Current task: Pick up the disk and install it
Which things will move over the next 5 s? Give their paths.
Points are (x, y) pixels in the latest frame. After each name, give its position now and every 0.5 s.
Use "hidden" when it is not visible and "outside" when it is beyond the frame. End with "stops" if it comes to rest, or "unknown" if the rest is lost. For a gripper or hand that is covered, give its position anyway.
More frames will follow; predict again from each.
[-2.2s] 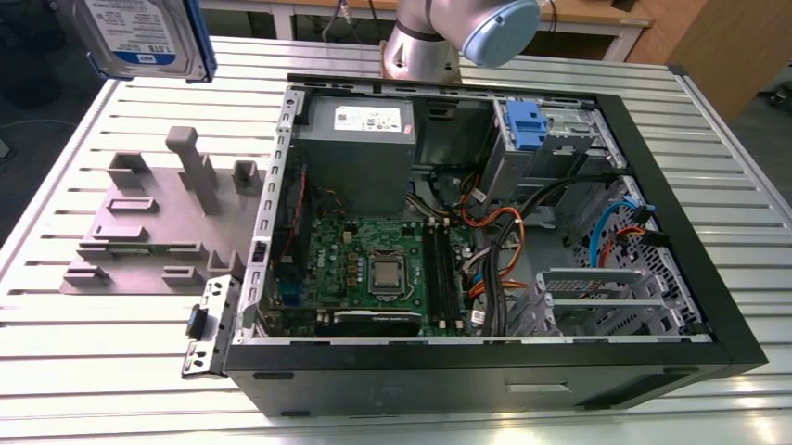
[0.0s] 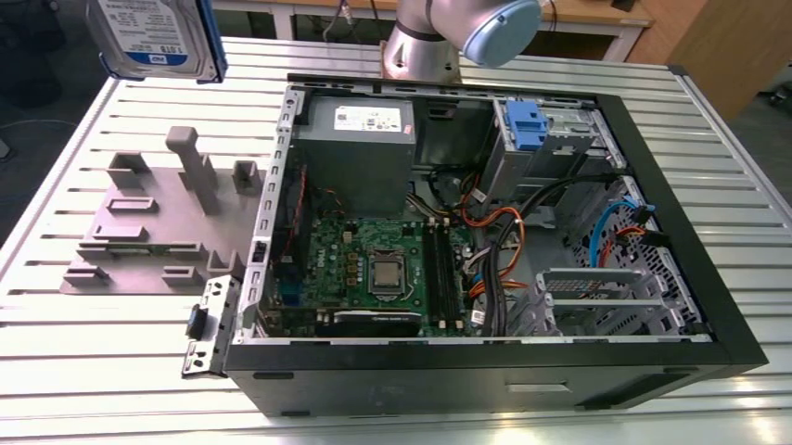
hard disk in blue caddy: (151, 22) (153, 23) (156, 23) (158, 23) (161, 23) (163, 23) (165, 23) (167, 23) (169, 24) (172, 25) (177, 25)

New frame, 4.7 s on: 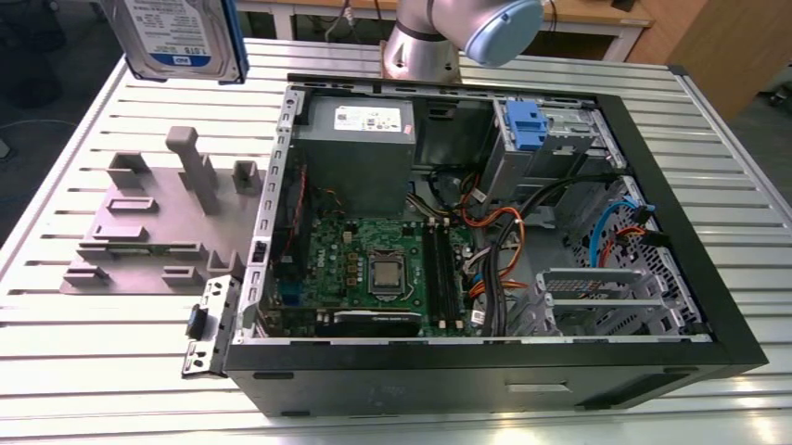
hard disk in blue caddy: (173, 25) (179, 25) (182, 25) (183, 25) (187, 25) (190, 25) (193, 26) (198, 26) (205, 26) (210, 27) (215, 27)

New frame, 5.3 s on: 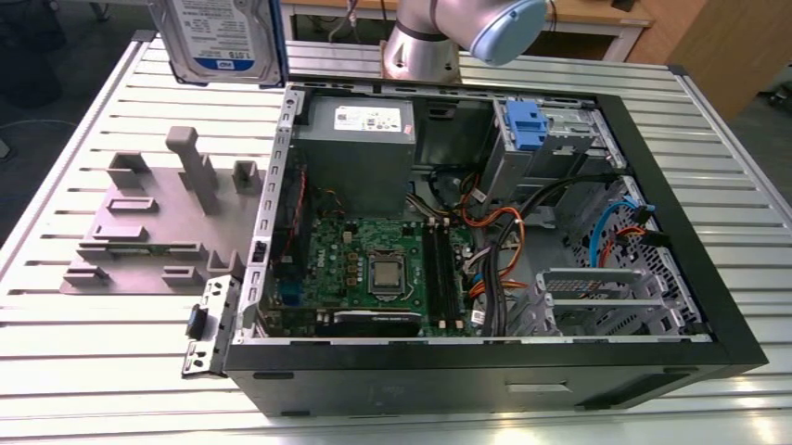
hard disk in blue caddy: (219, 27) (224, 27) (228, 27) (232, 27) (235, 27) (237, 27) stops

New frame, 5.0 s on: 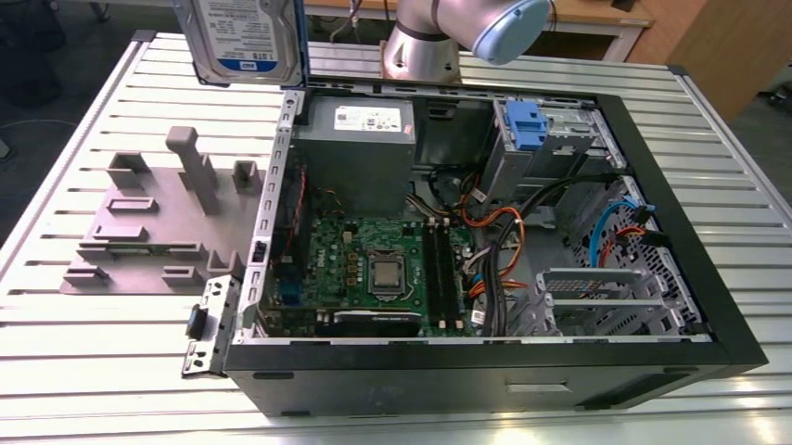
hard disk in blue caddy: (243, 28) (250, 28) (256, 28) (259, 28) (260, 29) (261, 30) (266, 30) (272, 30) (278, 30) (282, 31) (284, 35)

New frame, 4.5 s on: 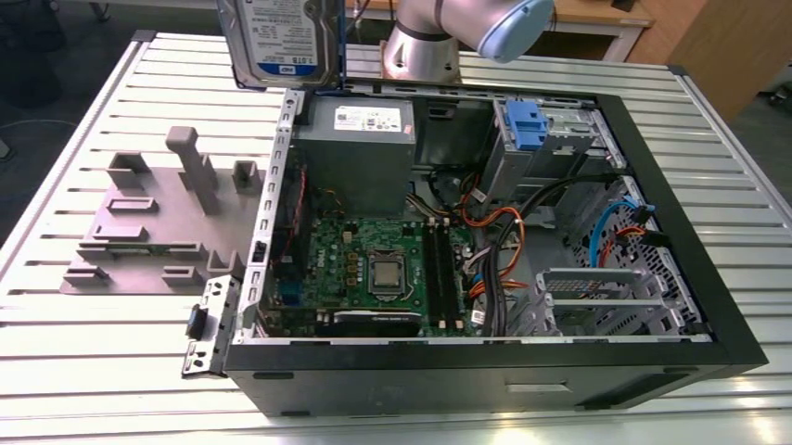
hard disk in blue caddy: (282, 31) (284, 35) (296, 38) (312, 40) (314, 40) (316, 40) (318, 40) (321, 40) (323, 41) stops

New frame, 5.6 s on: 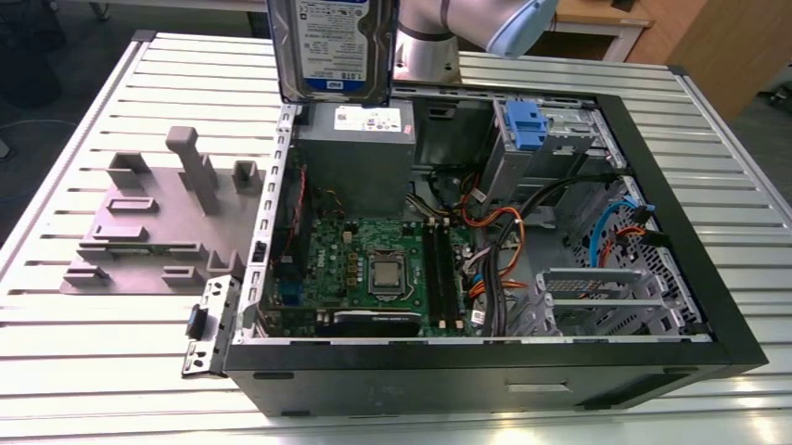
hard disk in blue caddy: (333, 41) (337, 41) (340, 41) (342, 41) (344, 41) (347, 41) (349, 41) (351, 41) (352, 42) (353, 44) (358, 44)

